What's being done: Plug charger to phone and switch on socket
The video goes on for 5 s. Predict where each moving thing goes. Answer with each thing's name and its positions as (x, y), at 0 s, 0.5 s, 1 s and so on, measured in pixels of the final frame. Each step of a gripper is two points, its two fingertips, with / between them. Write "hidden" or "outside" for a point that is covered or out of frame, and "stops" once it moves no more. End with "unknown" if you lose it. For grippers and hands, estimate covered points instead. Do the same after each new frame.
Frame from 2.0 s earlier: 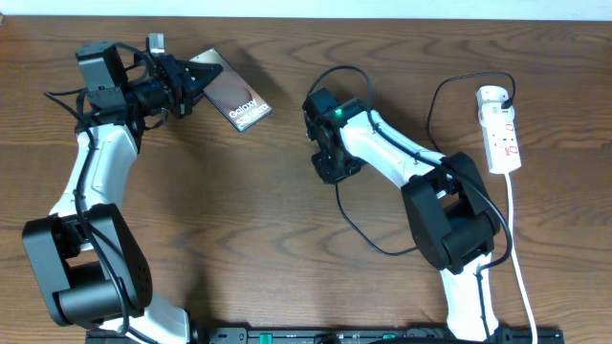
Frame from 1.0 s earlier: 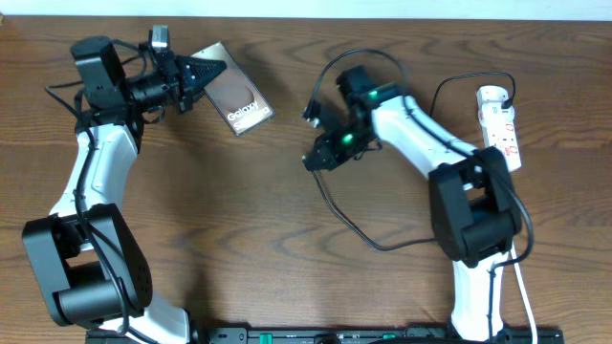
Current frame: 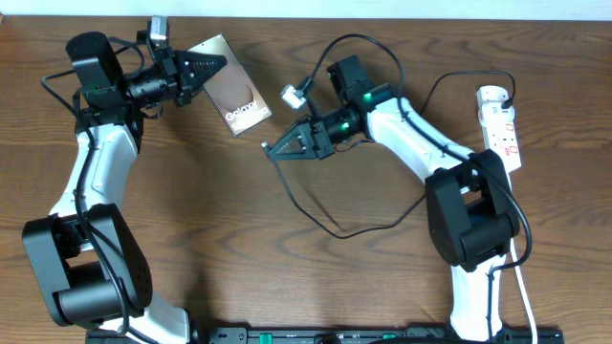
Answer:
black charger cable: (409, 210) (403, 207) (402, 204) (402, 202) stops
robot's right gripper: (270, 155)/(270, 155) (262, 151)/(262, 151) (264, 139)/(264, 139) (260, 139)/(260, 139) (259, 137)/(259, 137) (260, 137)/(260, 137) (263, 135)/(263, 135) (259, 138)/(259, 138) (258, 138)/(258, 138) (262, 134)/(262, 134) (262, 134)/(262, 134)

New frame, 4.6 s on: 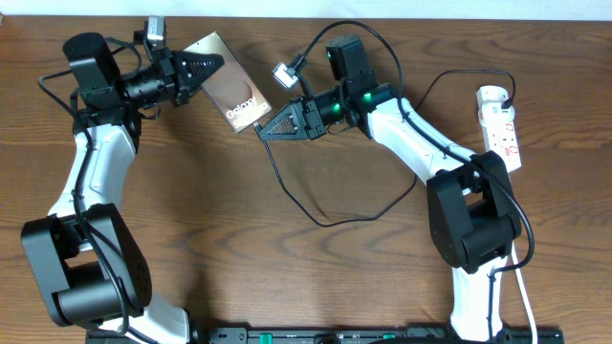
Galaxy smartphone: (227, 82) (226, 82) (225, 83) (224, 84) (224, 82) (224, 82) (223, 84) (230, 89) (252, 109) (263, 122) (265, 121)
black charger cable: (400, 199) (400, 199) (400, 199) (400, 198) (399, 196) (399, 195) (400, 196) (410, 192) (423, 190) (428, 192) (433, 194)
robot's left gripper: (222, 62)/(222, 62) (222, 64)/(222, 64) (223, 68)/(223, 68) (224, 74)/(224, 73) (226, 75)/(226, 74) (225, 76)/(225, 75) (224, 77)/(224, 76) (225, 81)/(224, 81) (264, 110)/(264, 109) stops
robot's right gripper: (262, 134)/(262, 134) (262, 134)/(262, 134) (262, 134)/(262, 134) (265, 131)/(265, 131) (269, 127)/(269, 127) (261, 133)/(261, 133) (262, 134)/(262, 134) (294, 111)/(294, 111) (300, 104)/(300, 104) (312, 122)/(320, 123) (297, 103)/(324, 101)

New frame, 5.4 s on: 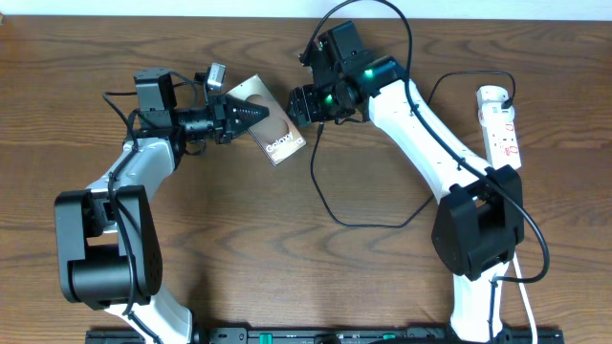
Galaxy smartphone: (266, 119) (259, 126) (263, 128) (261, 130) (260, 129) (240, 99) (220, 87) stops
robot's left gripper: (266, 112)/(267, 112) (266, 111)/(266, 110) (274, 113)/(274, 113) (274, 115)/(275, 115) (273, 115)/(273, 114) (250, 82)/(250, 82) (227, 69)/(227, 68) stops
robot's right gripper: (288, 114)/(314, 109) (278, 119)/(303, 114) (277, 114)/(299, 110) (275, 113)/(297, 108) (275, 113)/(299, 107) (296, 117)/(323, 113) (312, 124)/(329, 124) (312, 136)/(327, 137) (310, 138)/(318, 138) (300, 145)/(300, 145) (295, 128)/(295, 128)

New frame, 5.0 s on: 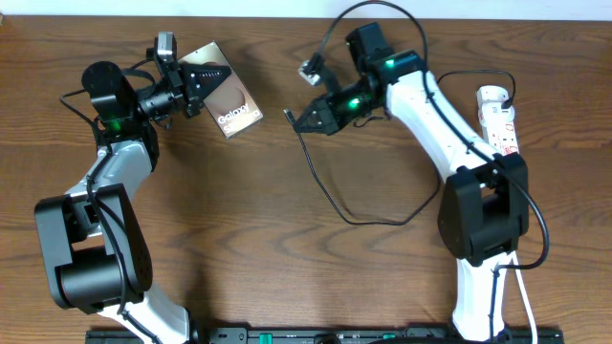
Galaxy smartphone: (221, 89) (212, 93) (204, 98) (202, 97) (199, 96) (190, 95) (189, 95) (191, 95) stops
black charger cable: (435, 194) (417, 199) (399, 204) (392, 203) (388, 200) (389, 198) (387, 198) stops
robot's left gripper: (228, 72)/(228, 72) (215, 71)/(215, 70) (210, 80)/(210, 79) (211, 82)/(211, 81) (210, 78)/(209, 78) (197, 77)/(197, 76) (197, 77)/(197, 76) (201, 77)/(200, 76) stops
robot's right gripper: (295, 128)/(295, 128) (289, 145)/(289, 145) (255, 169)/(255, 169) (239, 158)/(239, 158) (239, 157)/(239, 157) (243, 151)/(243, 151) (239, 155)/(239, 155) (235, 157)/(235, 157) stops

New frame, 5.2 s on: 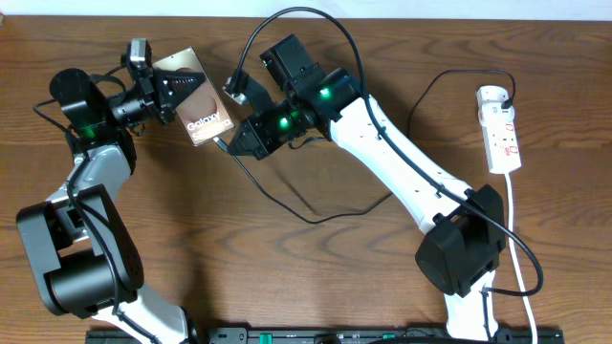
Galaxy smartphone: (193, 96) (193, 98) (172, 96) stops
black charger cable: (383, 199) (400, 204) (400, 204) (400, 204) (400, 204) (400, 204) (400, 204) (394, 199) (382, 195) (372, 195) (370, 194)
robot's left gripper: (204, 79)/(204, 79) (206, 81)/(206, 81) (174, 78)/(174, 77) (173, 78)/(173, 77) (174, 78)/(173, 78) (174, 78)/(173, 78) (174, 79)/(174, 78) (174, 78)/(174, 78) (174, 78)/(174, 78) (179, 78)/(179, 78) (179, 78)/(179, 78)
robot's right gripper: (231, 150)/(231, 150) (234, 151)/(234, 151) (246, 141)/(257, 136) (241, 156)/(248, 151) (251, 154)/(259, 149) (251, 160)/(258, 156) (254, 157)/(254, 157) (245, 136)/(245, 136) (230, 155)/(230, 155) (214, 158)/(214, 158) (211, 157)/(211, 157)

